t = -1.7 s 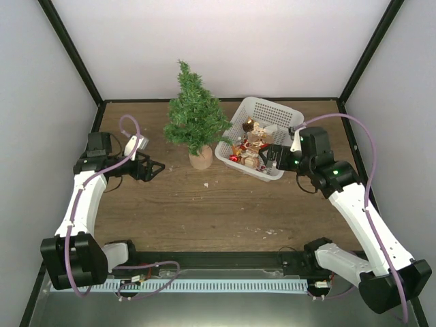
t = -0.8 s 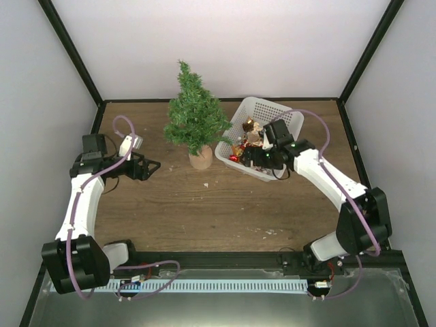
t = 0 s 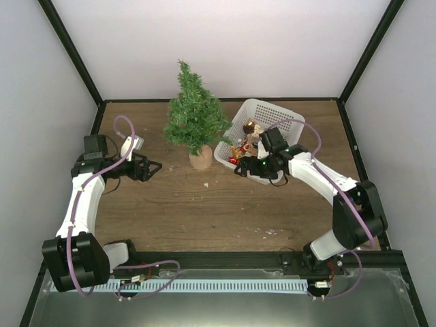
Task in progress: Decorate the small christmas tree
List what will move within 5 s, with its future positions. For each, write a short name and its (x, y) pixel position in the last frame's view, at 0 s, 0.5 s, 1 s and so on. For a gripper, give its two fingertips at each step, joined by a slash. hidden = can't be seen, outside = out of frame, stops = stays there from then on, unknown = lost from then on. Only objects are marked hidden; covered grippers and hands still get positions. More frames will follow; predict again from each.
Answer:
white perforated basket of ornaments: (259, 141) (254, 167) (249, 193) (249, 200) (257, 202) (267, 204) stops
string of white globe lights: (257, 142) (252, 165) (248, 187) (249, 193) (256, 196) (263, 197) stops
robot's right gripper: (237, 172)/(258, 174) (227, 206)/(248, 204) (224, 248)/(245, 242) (235, 219)/(261, 221) (262, 211)/(290, 220) (277, 199)/(299, 210) (276, 215)/(292, 223) (282, 222)/(286, 223) (285, 219)/(285, 219) (284, 204)/(285, 204) (281, 209)/(282, 210)

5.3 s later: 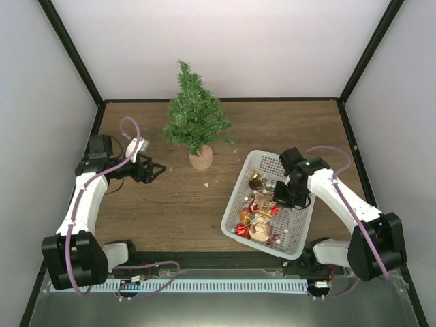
robot's right gripper: (279, 205)/(280, 206) (270, 203)/(280, 206) (259, 214)/(267, 216) (256, 210)/(266, 214) (270, 201)/(279, 204) (276, 200)/(287, 204) (271, 207)/(281, 212) (264, 203)/(266, 205) (261, 207)/(262, 208) (258, 202)/(258, 202) (249, 200)/(249, 200)

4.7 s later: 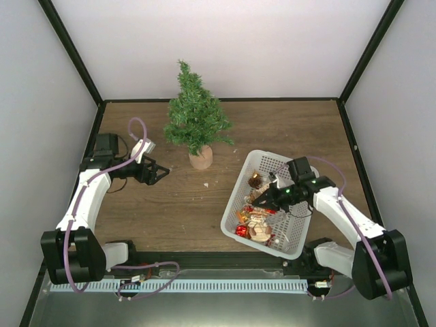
string of white globe lights: (266, 196) (264, 193) (262, 189) (260, 176) (257, 167) (244, 165) (245, 166) (240, 170) (235, 174) (231, 174) (225, 173)
robot's left gripper: (155, 162)/(169, 172) (155, 161)/(168, 170) (154, 153)/(167, 164) (158, 147)/(168, 166) (176, 153)/(176, 178) (188, 158)/(188, 158) (196, 161)/(196, 161) (201, 150)/(195, 157) (212, 154)/(211, 167) (216, 154)/(216, 164) (203, 157)/(203, 157)
robot's right gripper: (255, 204)/(255, 204) (248, 193)/(248, 193) (250, 163)/(250, 163) (254, 146)/(254, 146) (252, 126)/(252, 126) (232, 127)/(232, 127) (231, 131)/(231, 131) (226, 136)/(226, 135) (212, 141)/(212, 141) (208, 142)/(207, 142) (208, 145)/(208, 145)

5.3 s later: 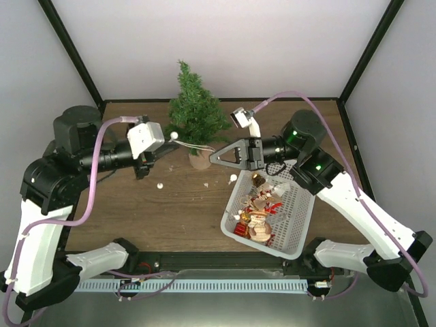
string of white globe lights: (215, 170) (188, 175) (161, 178) (153, 177) (149, 177) (145, 177) (139, 172) (133, 166) (124, 185) (133, 189) (155, 171)
robot's left gripper: (180, 143)/(180, 143) (138, 108)/(138, 108) (82, 94)/(82, 94) (75, 87)/(75, 87) (71, 85)/(71, 85) (63, 87)/(63, 87) (45, 97)/(45, 97) (17, 109)/(17, 109) (25, 114)/(25, 114) (30, 110)/(30, 110) (19, 100)/(19, 100)
robot's right gripper: (211, 158)/(211, 158) (202, 172)/(201, 171) (221, 177)/(228, 170) (220, 214)/(234, 204) (220, 222)/(234, 211) (217, 215)/(233, 203) (215, 203)/(231, 194) (226, 192)/(227, 192) (229, 179)/(229, 179) (223, 173)/(223, 172) (246, 134)/(247, 133)

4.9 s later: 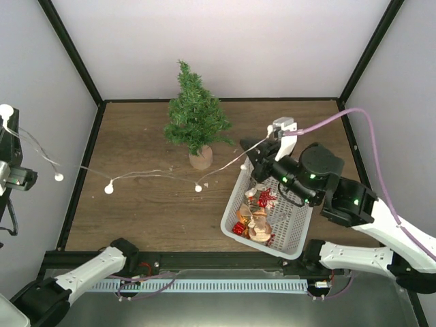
string of white globe lights: (154, 174) (160, 147) (167, 133) (167, 113) (161, 101) (157, 87) (157, 91) (157, 99) (165, 117) (174, 134) (166, 73)
robot's left gripper: (20, 103)/(20, 103) (23, 78)/(23, 78) (21, 70)/(21, 70) outside outside outside outside outside outside outside outside
robot's right gripper: (244, 139)/(245, 139) (253, 91)/(254, 91) (263, 37)/(264, 37) (263, 35)/(274, 35) (272, 41)/(287, 41) (276, 49)/(293, 49) (270, 59)/(290, 60) (274, 64)/(293, 66) (285, 39)/(287, 40) (289, 6)/(291, 7) (267, 2)/(269, 3)

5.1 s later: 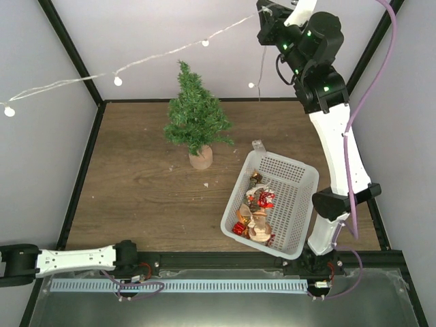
string of white globe lights: (163, 56) (153, 45) (148, 43) (142, 41) (139, 53) (136, 66) (135, 72) (133, 77) (133, 94) (134, 110) (134, 117)
robot's right gripper: (263, 2)/(265, 2) outside (244, 7)/(246, 7) (235, 14)/(237, 14) (221, 30)/(223, 31) (214, 37)/(215, 37) (206, 53)/(208, 53) (202, 67)/(204, 67) (201, 77)/(202, 77) (202, 82)/(204, 81) (205, 84)/(208, 84)

